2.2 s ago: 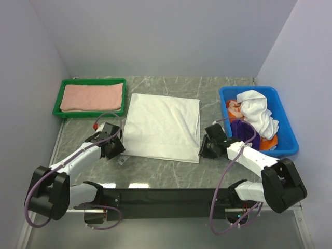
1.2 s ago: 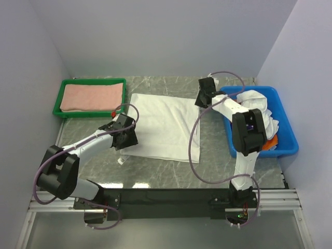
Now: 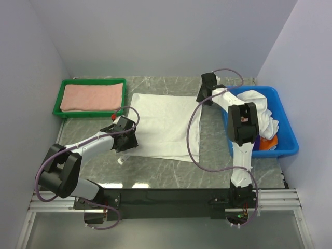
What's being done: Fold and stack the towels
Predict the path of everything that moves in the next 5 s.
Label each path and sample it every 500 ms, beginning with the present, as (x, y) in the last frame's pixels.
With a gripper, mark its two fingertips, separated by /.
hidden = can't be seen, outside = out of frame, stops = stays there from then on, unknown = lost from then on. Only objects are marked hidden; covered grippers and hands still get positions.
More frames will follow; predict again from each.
robot's right gripper: (199, 102)/(205, 104) (201, 127)/(206, 129) (196, 151)/(201, 154) (195, 151)/(199, 153) (197, 153)/(197, 153) (195, 152)/(198, 154) (193, 151)/(197, 153) (192, 151)/(197, 154) (196, 153)/(196, 153) (199, 154)/(199, 154) (198, 158)/(198, 158)

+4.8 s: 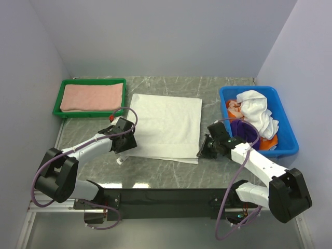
white towel: (163, 129) (163, 132) (163, 132) (163, 132) (163, 135) (163, 135) (162, 136) (162, 136) (162, 136) (162, 140) (163, 151)
robot's left gripper: (123, 150)/(134, 146) (122, 151)/(131, 147) (121, 141)/(133, 136) (121, 150)/(128, 147) (122, 159)/(132, 151) (127, 132)/(132, 130) (125, 138)/(127, 136) (124, 119)/(132, 115) (129, 112)/(133, 110) (129, 112)/(133, 111) (129, 130)/(133, 128)
robot's right gripper: (198, 155)/(198, 155) (197, 164)/(197, 164) (194, 147)/(197, 148) (189, 152)/(192, 153) (198, 146)/(201, 148) (193, 127)/(195, 128) (195, 132)/(197, 133) (191, 110)/(193, 111) (186, 106)/(188, 107) (192, 108)/(194, 109) (196, 124)/(199, 125)

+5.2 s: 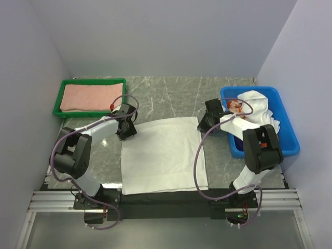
white towel: (164, 157) (164, 156) (164, 156) (163, 156) (163, 156) (163, 156) (163, 156) (165, 155) (167, 153) stops
robot's left gripper: (126, 138)/(133, 134) (123, 126)/(127, 125) (122, 127)/(126, 126) (111, 119)/(125, 116) (110, 118)/(127, 117) (112, 124)/(129, 123) (112, 124)/(129, 123) (115, 118)/(132, 118) (127, 112)/(138, 115) (132, 116)/(138, 119) (133, 114)/(139, 117)
robot's right gripper: (198, 128)/(201, 130) (197, 111)/(199, 112) (195, 119)/(196, 120) (195, 112)/(201, 112) (191, 114)/(198, 109) (192, 119)/(197, 115) (193, 121)/(196, 118) (196, 120)/(196, 120) (203, 120)/(203, 120) stops

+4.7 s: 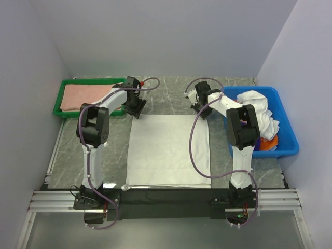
white towel: (169, 151) (169, 151) (169, 151) (168, 148) (168, 136) (168, 128) (168, 131) (168, 138) (168, 142) stops
robot's left gripper: (133, 115)/(139, 118) (134, 115)/(140, 118) (137, 117)/(139, 118) (136, 116)/(137, 116) (134, 102)/(134, 102) (132, 96)/(132, 96) (130, 102)/(130, 102) (130, 116)/(130, 116) (127, 128)/(128, 129) (126, 135)/(126, 135) (127, 146)/(127, 146)
robot's right gripper: (204, 118)/(204, 118) (204, 118)/(204, 118) (204, 118)/(204, 118) (204, 117)/(204, 117) (203, 102)/(203, 102) (205, 95)/(205, 95) (207, 104)/(207, 104) (209, 116)/(209, 116) (208, 123)/(208, 123) (207, 134)/(207, 134) (204, 141)/(204, 141)

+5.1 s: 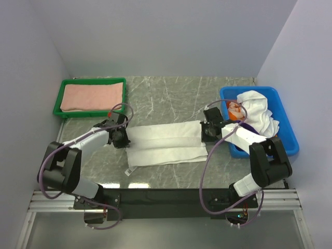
white towel: (167, 144) (167, 136) (168, 132) (168, 132) (168, 133) (168, 128) (168, 125) (168, 129) (168, 132) (168, 133) (167, 135)
robot's left gripper: (127, 146)/(128, 146) (132, 126)/(132, 126) (129, 115)/(130, 115) (129, 129)/(129, 129) (130, 134)/(130, 134) (130, 111)/(131, 111) (131, 100)/(131, 100) (129, 118)/(129, 118) (129, 131)/(129, 130) (129, 129)/(129, 129) (128, 137)/(129, 137)
robot's right gripper: (203, 141)/(203, 141) (206, 130)/(206, 130) (209, 122)/(209, 122) (209, 126)/(209, 126) (207, 135)/(207, 135) (209, 113)/(209, 113) (207, 101)/(207, 101) (208, 117)/(208, 117) (208, 128)/(208, 128) (208, 128)/(208, 128) (208, 133)/(208, 133)

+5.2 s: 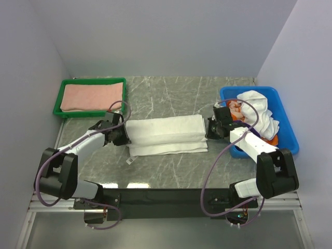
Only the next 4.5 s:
robot's left gripper: (128, 142)/(130, 142) (119, 133)/(133, 128) (137, 146)/(143, 144) (134, 157)/(136, 156) (125, 145)/(135, 140) (127, 152)/(133, 149) (129, 148)/(129, 148) (129, 145)/(129, 145) (134, 156)/(134, 156) (129, 140)/(129, 140)
robot's right gripper: (207, 136)/(207, 136) (200, 129)/(209, 129) (191, 138)/(197, 139) (194, 146)/(199, 148) (199, 139)/(206, 141) (205, 142)/(211, 144) (207, 143)/(207, 143) (208, 141)/(208, 141) (209, 146)/(209, 146) (208, 144)/(208, 144)

